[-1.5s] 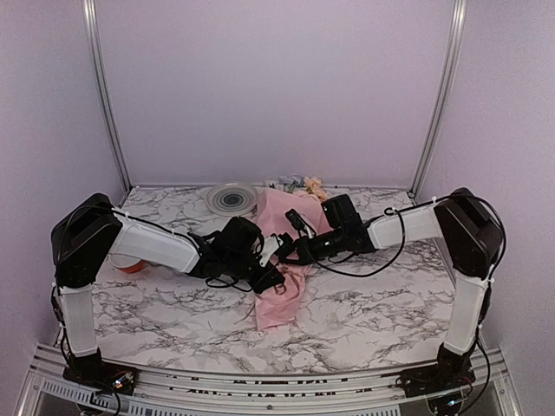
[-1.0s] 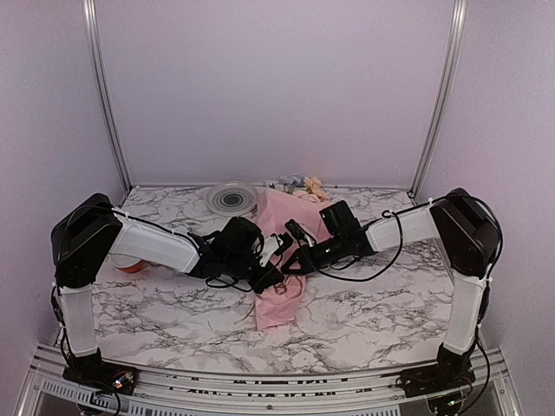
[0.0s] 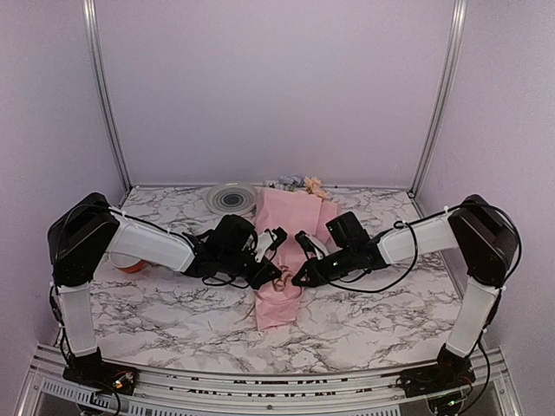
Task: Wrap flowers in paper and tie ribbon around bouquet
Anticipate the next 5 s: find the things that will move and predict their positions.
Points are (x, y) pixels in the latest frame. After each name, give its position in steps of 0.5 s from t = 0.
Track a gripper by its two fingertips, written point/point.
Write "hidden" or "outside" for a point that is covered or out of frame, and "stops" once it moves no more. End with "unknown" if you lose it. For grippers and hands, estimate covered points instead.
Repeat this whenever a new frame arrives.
robot's right gripper: (293, 282)/(295, 282) (296, 271)/(298, 271) (293, 284)/(296, 283) (290, 279)/(290, 279) (286, 273)/(286, 273) (282, 271)/(282, 271) (280, 270)/(280, 270) (279, 270)/(279, 270) (278, 270)/(278, 270) (287, 270)/(288, 270) (288, 271)/(291, 271)

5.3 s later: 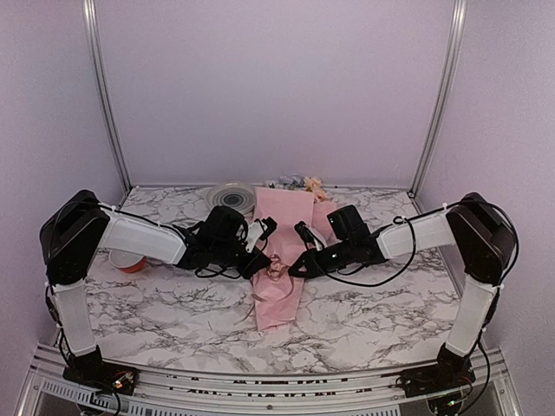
robot's left gripper: (269, 263)/(270, 264) (269, 257)/(270, 258) (266, 255)/(266, 256) (262, 257)/(263, 258) (267, 255)/(268, 256) (270, 254)/(271, 254) (270, 254)/(271, 255) (277, 251)/(280, 255) (260, 249)/(267, 256) (268, 250)/(278, 257) (263, 245)/(273, 252)
robot's right gripper: (290, 272)/(294, 271) (290, 273)/(296, 272) (295, 281)/(295, 281) (309, 281)/(309, 281) (303, 265)/(304, 265) (278, 249)/(282, 248) (274, 255)/(276, 254) (280, 256)/(280, 256) (283, 256)/(283, 256) stops

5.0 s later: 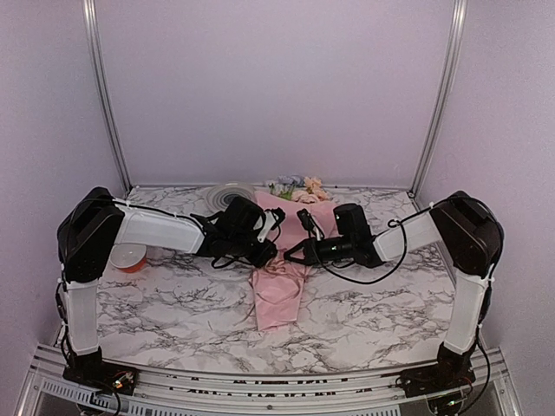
robot's left gripper: (265, 246)/(275, 253) (239, 229)/(253, 238) (229, 230)/(242, 237) (233, 270)/(246, 276) (239, 278)/(239, 278) (246, 227)/(246, 227) (273, 216)/(274, 216) (277, 225)/(277, 225) (280, 225)/(280, 225) (273, 220)/(282, 229) (243, 248)/(255, 256)
robot's right gripper: (286, 256)/(286, 256) (290, 263)/(290, 263) (290, 261)/(290, 261) (289, 262)/(289, 262) (289, 264)/(289, 264) (287, 264)/(293, 264) (289, 235)/(297, 231) (282, 231)/(290, 227) (283, 236)/(286, 235) (285, 235)/(285, 235) (291, 239)/(291, 239)

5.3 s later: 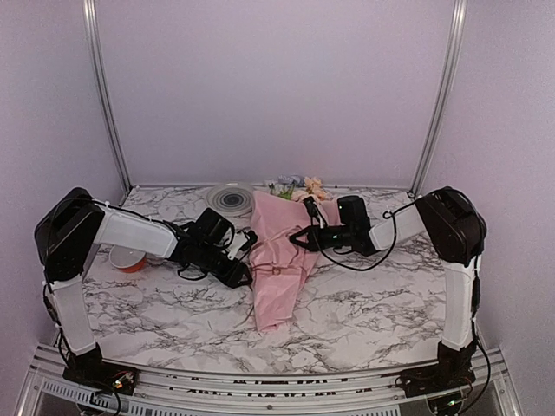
pink paper-wrapped bouquet: (288, 244) (289, 244) (292, 243) (297, 242) (299, 241) (302, 240) stops
thin tan ribbon: (271, 270) (274, 267) (279, 266) (288, 269) (292, 268) (295, 268) (299, 268) (311, 265) stops
robot's left gripper: (241, 274)/(251, 281) (253, 280)/(253, 280) (240, 281)/(240, 281) (221, 279)/(221, 279) (211, 280)/(211, 280) (205, 281)/(205, 281) (214, 277)/(214, 277) (243, 242)/(243, 243) (253, 239)/(253, 239) (263, 237)/(263, 237) (255, 236)/(255, 236)
robot's right gripper: (291, 239)/(291, 239) (296, 239)/(296, 239) (339, 238)/(339, 238) (362, 246)/(362, 246) (391, 257)/(391, 257) (399, 258)/(399, 258) (400, 255)/(400, 255) (398, 251)/(409, 260) (320, 248)/(330, 245) (292, 277)/(297, 275) (294, 274)/(299, 272)

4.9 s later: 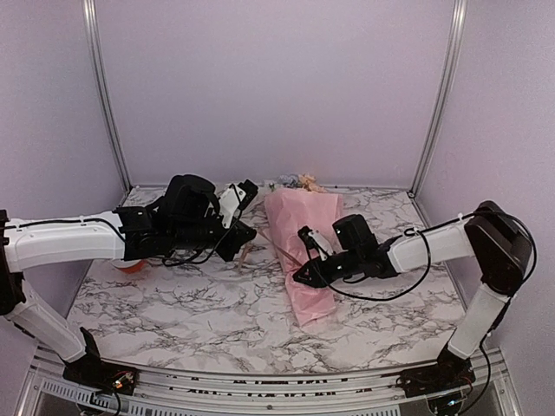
pink paper-wrapped bouquet: (305, 242) (305, 241) (304, 241) (306, 240) (314, 238) (315, 236) (314, 237) (312, 238) stops
robot's left gripper: (255, 234)/(255, 235) (254, 243)/(254, 243) (252, 246)/(252, 246) (249, 244)/(249, 244) (227, 260)/(227, 260) (210, 273)/(210, 273) (210, 271)/(211, 271) (240, 232)/(240, 232) (251, 240)/(251, 240) stops
robot's right gripper: (294, 277)/(299, 275) (332, 246)/(342, 243) (327, 270)/(340, 262) (334, 267)/(334, 267) (359, 266)/(359, 266) (362, 265)/(362, 265) (361, 267)/(361, 267) (341, 284)/(341, 284) (342, 294)/(358, 291) (306, 240)/(317, 230) (285, 264)/(290, 255)

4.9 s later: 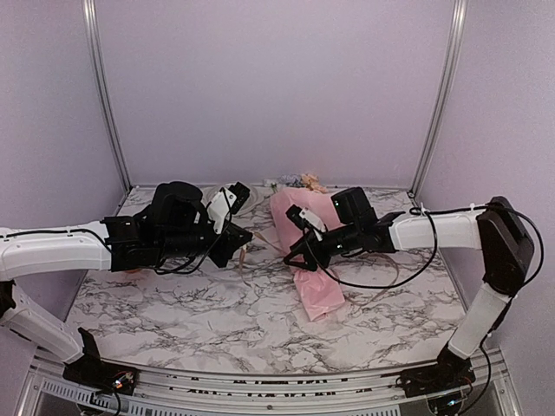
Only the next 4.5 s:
thin tan ribbon: (318, 268) (320, 270) (322, 272) (323, 274) (323, 272) (323, 272) (323, 272) (323, 272) (322, 268) (312, 250)
robot's left gripper: (251, 237)/(251, 237) (245, 255)/(245, 255) (248, 303)/(260, 318) (281, 264)/(292, 272) (294, 258)/(306, 264) (299, 261)/(300, 261) stops
robot's right gripper: (285, 262)/(291, 251) (290, 257)/(290, 257) (291, 253)/(291, 253) (293, 251)/(293, 251) (293, 248)/(293, 248) (292, 247)/(292, 247) (308, 241)/(320, 242) (392, 255)/(410, 261) (395, 269)/(395, 269) (340, 194)/(340, 194)

